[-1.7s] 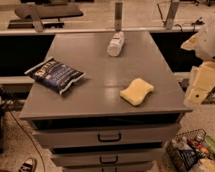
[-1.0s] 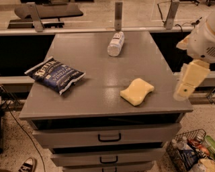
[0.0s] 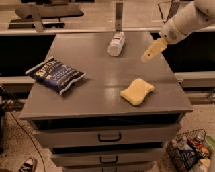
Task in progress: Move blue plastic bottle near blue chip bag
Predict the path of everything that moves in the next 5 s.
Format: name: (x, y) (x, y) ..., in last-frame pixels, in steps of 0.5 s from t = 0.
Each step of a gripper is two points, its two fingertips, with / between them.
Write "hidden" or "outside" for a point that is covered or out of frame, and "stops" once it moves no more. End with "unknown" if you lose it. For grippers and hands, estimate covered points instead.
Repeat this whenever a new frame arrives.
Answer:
clear plastic bottle with blue label: (116, 44) (116, 44) (116, 44) (116, 44) (116, 44) (116, 44) (116, 44) (116, 44) (117, 42) (119, 41) (120, 36)
robot gripper: (143, 60)/(148, 48) (144, 56)/(149, 43) (135, 50)/(142, 39) (120, 44)/(131, 35) (105, 38)/(119, 31) (101, 40)/(127, 36) (100, 42)/(130, 40) (102, 44)/(128, 42) (108, 45)/(126, 42) (112, 44)/(125, 41) (114, 40)/(126, 35)

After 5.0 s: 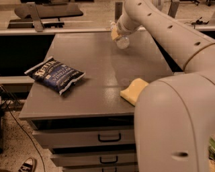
clear plastic bottle with blue label: (120, 36) (124, 25) (126, 22) (121, 25) (113, 33) (103, 43) (94, 52) (89, 60) (87, 66) (85, 70) (84, 75)
blue chip bag: (55, 75) (55, 75) (55, 75) (55, 75) (55, 75) (55, 75) (55, 75) (55, 75) (55, 75) (54, 76) (50, 78)
robot gripper: (114, 40)/(126, 35) (119, 31)/(130, 26) (121, 29)/(131, 23) (116, 32)/(125, 25) (109, 39)/(117, 32) (100, 49)/(107, 41) (92, 58)/(98, 50) (87, 66)/(93, 58) (85, 71)/(92, 63) (81, 77)/(91, 65) (72, 83)/(92, 62)

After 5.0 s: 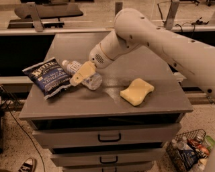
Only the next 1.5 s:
robot gripper: (72, 83)/(92, 62) (81, 69)/(99, 51) (91, 54)/(106, 40) (97, 44)/(111, 32)

